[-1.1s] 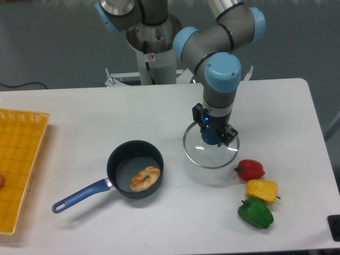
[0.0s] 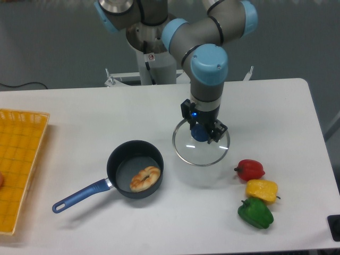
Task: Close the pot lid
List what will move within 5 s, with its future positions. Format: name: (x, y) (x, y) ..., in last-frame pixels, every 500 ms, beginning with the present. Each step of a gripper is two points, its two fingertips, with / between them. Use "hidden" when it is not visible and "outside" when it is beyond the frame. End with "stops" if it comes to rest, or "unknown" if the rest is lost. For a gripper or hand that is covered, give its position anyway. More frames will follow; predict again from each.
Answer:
glass pot lid with blue knob: (201, 141) (183, 145) (165, 148) (153, 152) (144, 157) (140, 160) (136, 162) (135, 163) stops
gripper: (207, 139)/(194, 129) (188, 143)/(176, 134) (171, 146)/(158, 137) (157, 149)/(144, 140) (148, 157)/(135, 148) (147, 158)/(134, 149) (142, 160)/(129, 152) (141, 162)/(128, 154) stops

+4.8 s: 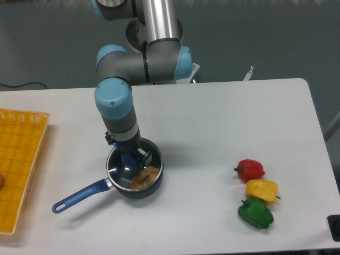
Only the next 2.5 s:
gripper: (139, 163)/(127, 154) (140, 163)/(127, 155) (144, 164)/(125, 151) (145, 164)/(123, 149) (151, 162)/(128, 147) (189, 145)/(166, 127)

